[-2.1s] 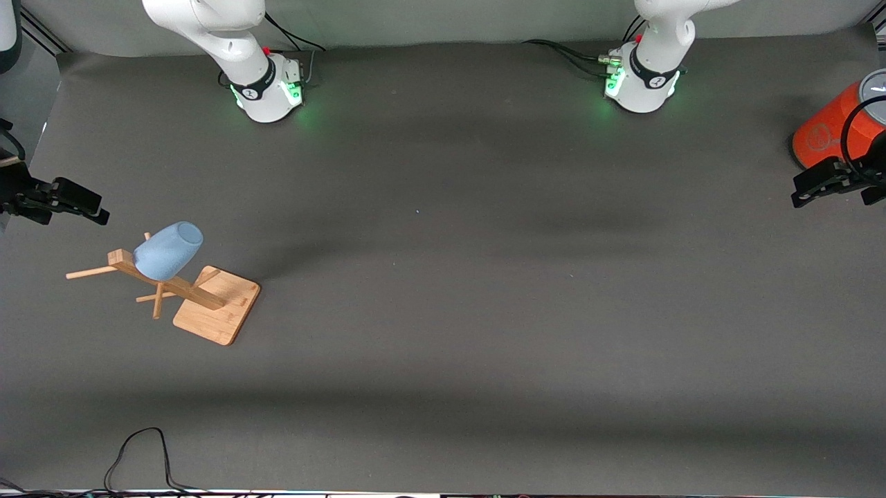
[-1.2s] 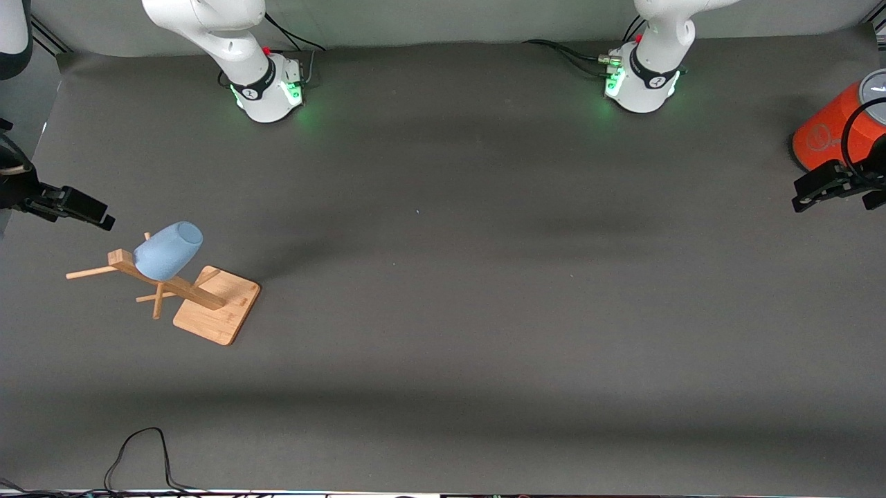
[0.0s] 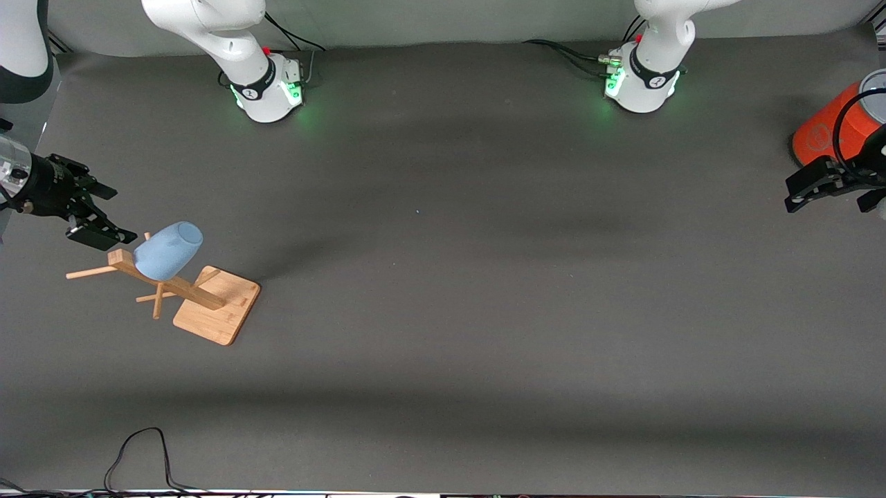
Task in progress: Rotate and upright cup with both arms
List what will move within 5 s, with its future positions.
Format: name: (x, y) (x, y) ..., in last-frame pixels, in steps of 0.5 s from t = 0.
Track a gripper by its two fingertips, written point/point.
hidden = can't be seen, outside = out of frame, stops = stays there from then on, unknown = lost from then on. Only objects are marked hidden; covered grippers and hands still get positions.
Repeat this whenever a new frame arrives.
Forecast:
light blue cup: (169, 250) (169, 250) (169, 250) (171, 251) (173, 251) (181, 248) (199, 230) (261, 206) (350, 192) (432, 188) (478, 210)
robot's left gripper: (791, 207)/(859, 206) (790, 208)/(858, 208) (789, 208)/(857, 208) (789, 208)/(857, 208) (789, 209)/(857, 208) (789, 209)/(857, 208) (790, 209)/(857, 208) (791, 209)/(858, 209) (794, 213)/(861, 212) (801, 214)/(867, 212) (814, 223)/(878, 218)
robot's right gripper: (114, 197)/(131, 238) (125, 214)/(143, 254) (148, 239)/(165, 278) (162, 239)/(180, 276) (165, 242)/(180, 273) (173, 239)/(190, 270) (190, 223)/(210, 253) (245, 199)/(264, 230) (339, 185)/(358, 214) (422, 178)/(436, 207) (470, 203)/(478, 230)

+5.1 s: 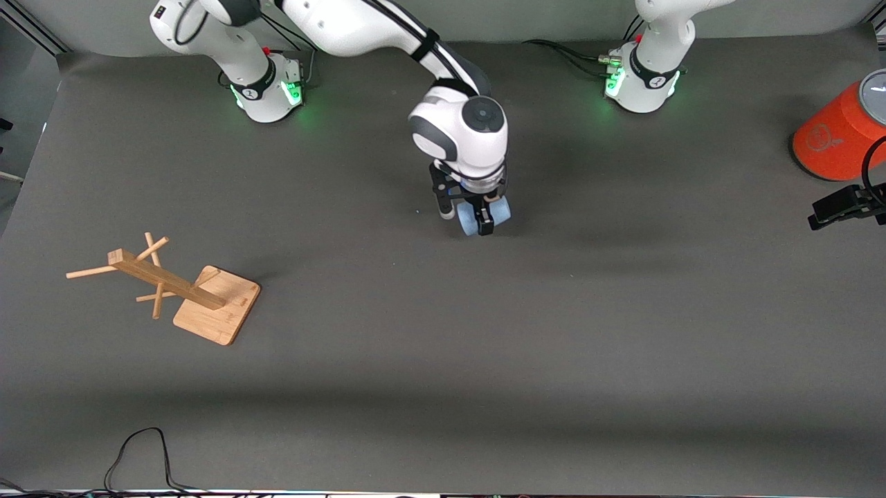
robot's left gripper: (815, 224)/(878, 219) (822, 225)/(882, 219) (811, 226)/(869, 220) (782, 230)/(839, 227) (731, 236)/(785, 232) (661, 240)/(713, 231) (565, 239)/(611, 227) (480, 232)/(517, 218) (446, 208)/(477, 194) (469, 212)/(487, 203) (483, 205)/(486, 204)
robot's right gripper: (472, 205)/(480, 232) (474, 216)/(479, 242) (473, 216)/(477, 244) (475, 215)/(480, 246) (475, 203)/(480, 236) (416, 188)/(424, 228) (218, 205)/(244, 245) (68, 213)/(117, 229) (39, 222)/(96, 219) stops

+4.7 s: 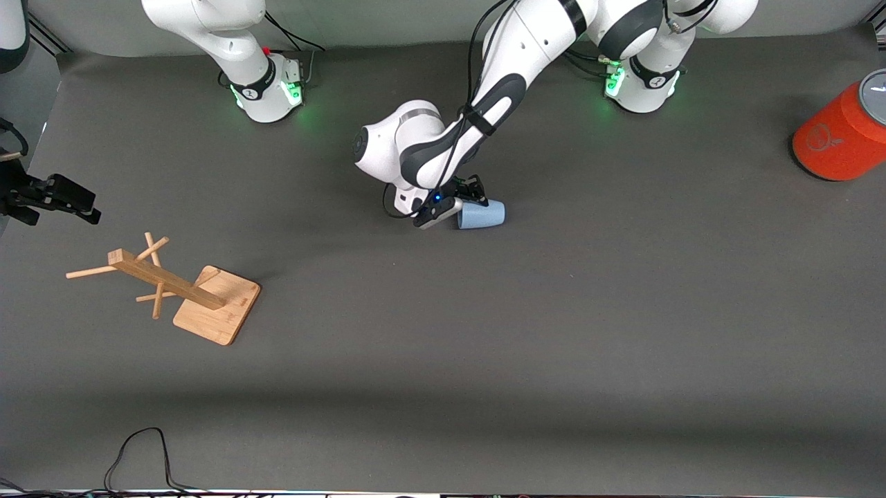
light blue cup: (482, 213) (474, 213) (471, 214) hidden hidden (458, 210) stops
robot's left gripper: (476, 209)/(487, 203) (482, 206)/(484, 205) (488, 211)/(491, 211) (482, 236)/(486, 236) (471, 215)/(474, 215) (467, 209)/(472, 208) (457, 213)/(488, 206) (471, 213)/(511, 201) (584, 250)/(631, 237) (693, 242)/(748, 231) (782, 218)/(842, 208)
robot's right gripper: (39, 220)/(95, 219) (40, 220)/(97, 219) (43, 218)/(99, 217) (60, 215)/(112, 213) stops

